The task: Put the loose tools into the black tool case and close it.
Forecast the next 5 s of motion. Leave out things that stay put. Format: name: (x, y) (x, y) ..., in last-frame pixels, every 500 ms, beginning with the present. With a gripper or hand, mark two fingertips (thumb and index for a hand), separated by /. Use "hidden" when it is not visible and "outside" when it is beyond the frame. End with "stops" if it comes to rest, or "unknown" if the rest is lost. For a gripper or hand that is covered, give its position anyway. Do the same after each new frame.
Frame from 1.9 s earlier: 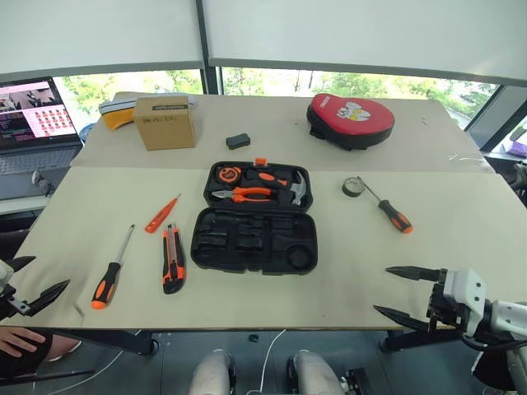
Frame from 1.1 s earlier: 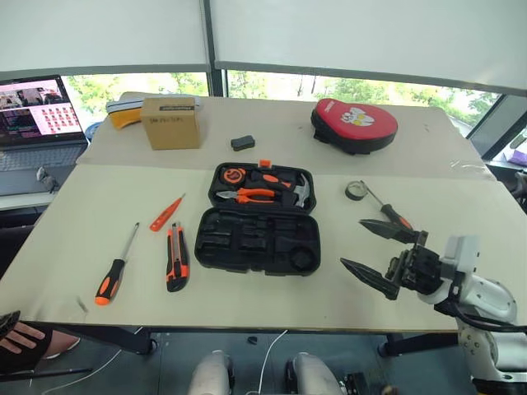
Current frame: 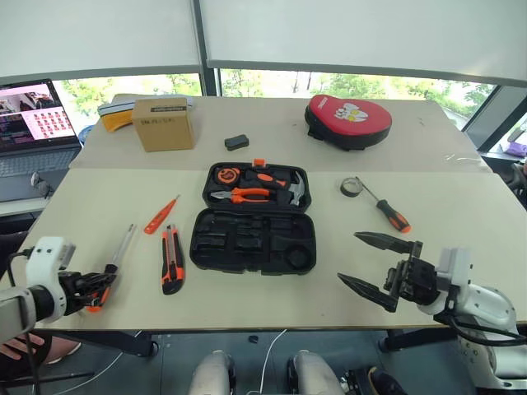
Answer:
black and orange flathead screwdriver: (110, 271) (221, 204) (251, 216) (253, 216) (251, 213) (256, 212) (255, 212) (254, 214) (251, 215) (251, 216) (247, 216)
black and orange Phillips screwdriver: (385, 207) (394, 208) (394, 207) (395, 208) (395, 208) (399, 210) (397, 209) (396, 209) (393, 207) (391, 207) (388, 206)
orange voltage tester pen: (161, 215) (170, 212) (170, 211) (173, 211) (173, 211) (176, 210) hidden hidden (170, 211) stops
orange and black utility knife: (172, 260) (179, 256) (179, 255) (181, 254) (182, 254) (184, 252) (183, 253) (182, 253) (179, 254) (181, 255) (176, 258)
roll of black tape: (352, 188) (361, 188) (360, 187) (362, 188) (362, 188) (366, 189) (364, 189) (363, 188) (360, 188) (358, 188) (355, 187)
black tool case: (254, 219) (263, 218) (262, 217) (263, 216) (263, 215) (267, 215) (266, 215) (264, 215) (262, 215) (262, 216) (258, 216)
left gripper: (107, 277)/(116, 278) (210, 203)/(214, 211) (233, 211)/(236, 218) (237, 211)/(240, 218) (237, 209)/(240, 216) (246, 202)/(248, 213) (255, 200)/(254, 207) (258, 202)/(258, 208) (233, 182)/(233, 190) (197, 209)/(206, 244) (228, 211)/(233, 250)
right gripper: (353, 234)/(337, 274) (382, 218)/(358, 253) (380, 222)/(352, 255) (377, 223)/(347, 256) (372, 226)/(343, 257) (369, 233)/(341, 263) (368, 233)/(339, 262) (377, 232)/(347, 261) (416, 241)/(380, 264) (492, 301)/(447, 308) (445, 199)/(413, 212)
human hand: (23, 331)/(44, 342) outside (27, 320)/(48, 332) (30, 317)/(52, 330) (30, 316)/(52, 329) (32, 313)/(54, 326) (31, 315)/(52, 328) (30, 316)/(52, 329) (28, 319)/(49, 332) (27, 319)/(47, 332) (22, 325)/(44, 337)

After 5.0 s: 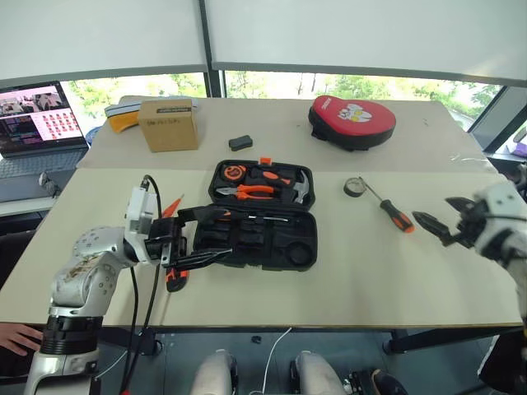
black and orange Phillips screwdriver: (388, 206) (392, 203) (383, 198) (318, 212) (277, 221) (273, 223) (270, 225) (268, 226) stops
left gripper: (228, 211)/(233, 250) (232, 211)/(236, 252) (222, 210)/(229, 248) (193, 221)/(206, 255) (176, 225)/(193, 258) (180, 224)/(197, 256) (180, 223)/(196, 255) (179, 223)/(196, 254) (179, 223)/(197, 253) (176, 226)/(195, 255) (53, 266)/(87, 275)
right gripper: (445, 199)/(413, 212) (414, 210)/(394, 220) (399, 207)/(390, 215) (338, 212)/(333, 223) (299, 215)/(298, 228) (294, 215)/(291, 228) (290, 195)/(287, 215) (278, 204)/(275, 219) (266, 218)/(264, 227) (263, 217)/(263, 227) (339, 211)/(327, 241)
human hand: (22, 325)/(44, 337) (24, 325)/(46, 335) (23, 326)/(44, 337) outside outside outside outside outside outside outside (24, 336)/(45, 345)

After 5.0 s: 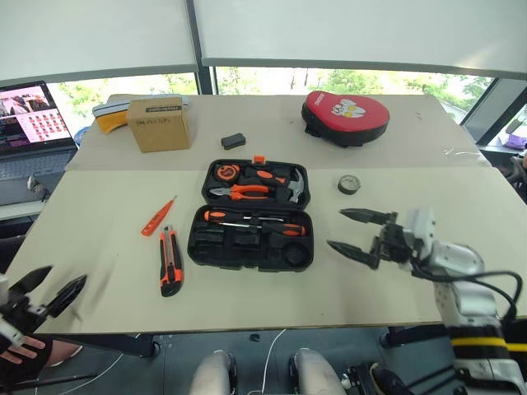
black and orange flathead screwdriver: (241, 217) (245, 217) (247, 216) (249, 216) (249, 216) (251, 215) (252, 215) (252, 215) (253, 214) (252, 214) (248, 215)
orange voltage tester pen: (158, 216) (163, 213) (166, 212) (182, 213) (224, 219) (236, 225) (239, 228) (238, 228) (239, 228) (238, 229) (234, 229)
orange and black utility knife: (170, 262) (174, 259) (175, 257) (177, 256) (177, 256) (179, 255) (180, 254) (179, 254) (181, 254) (180, 254) (176, 256)
roll of black tape: (349, 184) (354, 186) (356, 187) (358, 187) (358, 187) (360, 187) (361, 188) (361, 188) (362, 188) (361, 188) (355, 187)
black tool case: (253, 216) (257, 216) (259, 216) (260, 215) (260, 215) (262, 215) (263, 215) (263, 215) (264, 215) (263, 215) (259, 215)
left gripper: (53, 266)/(87, 275) (110, 223)/(138, 233) (147, 206)/(167, 214) (176, 208)/(184, 214) (213, 211)/(218, 222) (227, 218)/(231, 227) (231, 222)/(234, 230) (241, 202)/(242, 221) (237, 216)/(238, 224) (237, 222)/(238, 226) (145, 238)/(156, 249)
right gripper: (339, 211)/(327, 241) (340, 201)/(323, 238) (340, 198)/(319, 236) (342, 204)/(322, 242) (348, 211)/(329, 249) (347, 215)/(329, 254) (346, 216)/(327, 254) (346, 216)/(326, 254) (345, 216)/(325, 253) (344, 216)/(324, 253) (360, 226)/(342, 264)
human hand: (24, 336)/(45, 345) outside outside outside (23, 321)/(43, 332) (26, 318)/(46, 330) (28, 317)/(48, 330) (29, 318)/(49, 330) (30, 316)/(51, 329) (29, 317)/(50, 330) (26, 324)/(46, 336)

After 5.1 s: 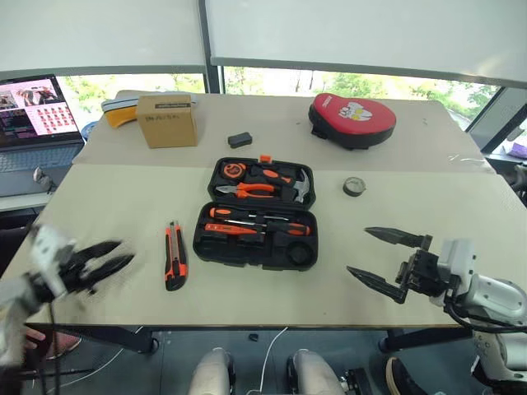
black and orange flathead screwdriver: (247, 216) (255, 216) (252, 216) (256, 216) (259, 215) (251, 215) (251, 214) (252, 214) (254, 214) stops
black and orange Phillips screwdriver: (269, 226) (277, 227) stops
orange voltage tester pen: (233, 230) (241, 229) (238, 230) (242, 230) (245, 228) (237, 228) (237, 228) (238, 228) stops
orange and black utility knife: (175, 256) (183, 253) (180, 254) (180, 250) (171, 217) (241, 241) (243, 243) (245, 245) (249, 247) stops
roll of black tape: (354, 187) (362, 190) stops
black tool case: (258, 215) (265, 216) (263, 216) (266, 216) (268, 216) (262, 215) (262, 214) (262, 214) (266, 214) stops
left gripper: (122, 242)/(135, 255) (78, 263)/(112, 272) (169, 263)/(194, 260) (171, 254)/(190, 253) (162, 216)/(175, 230) (230, 228)/(231, 250) (233, 215)/(234, 242) (237, 202)/(238, 234) (245, 205)/(245, 227) (251, 218)/(251, 234) (258, 231)/(257, 240)
right gripper: (364, 229)/(346, 267) (355, 239)/(343, 279) (330, 238)/(321, 282) (327, 235)/(316, 279) (333, 238)/(322, 283) (341, 242)/(326, 285) (344, 241)/(327, 282) (347, 241)/(328, 280) (350, 235)/(329, 272) (354, 238)/(332, 274) (358, 240)/(335, 275)
human hand: (25, 326)/(45, 337) (32, 318)/(53, 330) (30, 320)/(50, 333) (34, 318)/(55, 331) (35, 314)/(57, 327) (26, 318)/(46, 332) (27, 318)/(47, 331) (28, 318)/(48, 330) (31, 314)/(52, 328) stops

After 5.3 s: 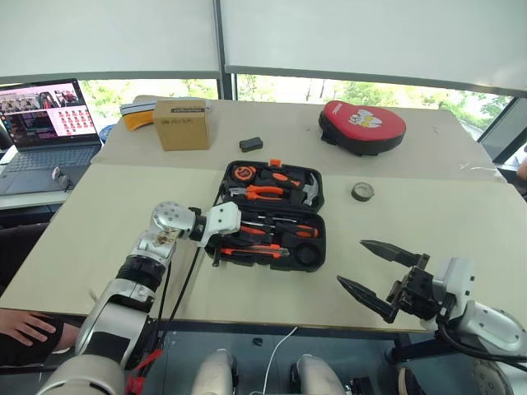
roll of black tape: (362, 192) (360, 191) (356, 188) (352, 187) (355, 185) (355, 184) (334, 178) (312, 212) (303, 250) stops
left gripper: (262, 239)/(260, 244) (237, 225)/(240, 238) (206, 206)/(214, 230) (196, 190)/(209, 216) (200, 192)/(214, 219) (202, 194)/(216, 223) (211, 211)/(219, 248) (217, 224)/(220, 266) (215, 226)/(218, 267) (195, 215)/(204, 243) (196, 203)/(202, 213)
right gripper: (360, 241)/(337, 276) (391, 234)/(362, 261) (430, 230)/(394, 249) (422, 173)/(388, 192) (368, 166)/(349, 191) (343, 176)/(334, 190) (328, 179)/(324, 185) (312, 211)/(308, 220) (306, 249)/(301, 258) (325, 228)/(319, 240) (337, 206)/(334, 213)
human hand: (36, 314)/(56, 329) (32, 317)/(53, 332) (26, 322)/(47, 335) (22, 326)/(43, 337) (23, 325)/(44, 336) (24, 325)/(44, 335) (24, 325)/(44, 335) (24, 323)/(45, 334) (25, 321)/(46, 332) stops

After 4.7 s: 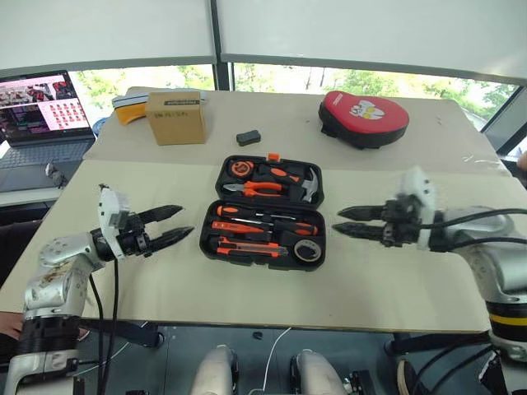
black and orange flathead screwdriver: (254, 213) (248, 214) (251, 230) (255, 245) (255, 246) (255, 247) (254, 241) (253, 235) (253, 253) hidden hidden
black and orange Phillips screwdriver: (277, 225) (270, 225) (275, 242) (278, 256) (278, 258) (278, 260) (277, 252) (276, 245) (277, 266) hidden hidden
orange voltage tester pen: (240, 228) (234, 228) (237, 247) (240, 264) (240, 265) (240, 267) (239, 258) (238, 252) (236, 271) hidden hidden
orange and black utility knife: (249, 248) (243, 249) (248, 270) (251, 287) (251, 289) (250, 290) (250, 280) (249, 273) (246, 295) hidden hidden
roll of black tape: (307, 251) (301, 249) (310, 268) (316, 286) (316, 289) (316, 291) (316, 279) (313, 272) (313, 300) hidden hidden
black tool case: (265, 214) (259, 213) (263, 230) (267, 245) (267, 246) (267, 248) (266, 237) (265, 225) (266, 257) (265, 281) (267, 282)
left gripper: (183, 207)/(194, 228) (204, 200)/(207, 203) (210, 216)/(211, 220) (216, 226)/(216, 231) (217, 219)/(217, 225) (219, 212)/(219, 218) (216, 205)/(216, 211) (212, 197)/(212, 202) (200, 223)/(203, 227) (183, 233)/(190, 254) (175, 214)/(184, 231)
right gripper: (337, 213)/(332, 226) (337, 201)/(335, 204) (328, 220)/(327, 225) (321, 234)/(321, 240) (319, 225)/(318, 231) (317, 218)/(316, 224) (316, 210)/(315, 216) (318, 200)/(318, 206) (336, 235)/(332, 240) (348, 280)/(343, 303) (360, 309)/(356, 329)

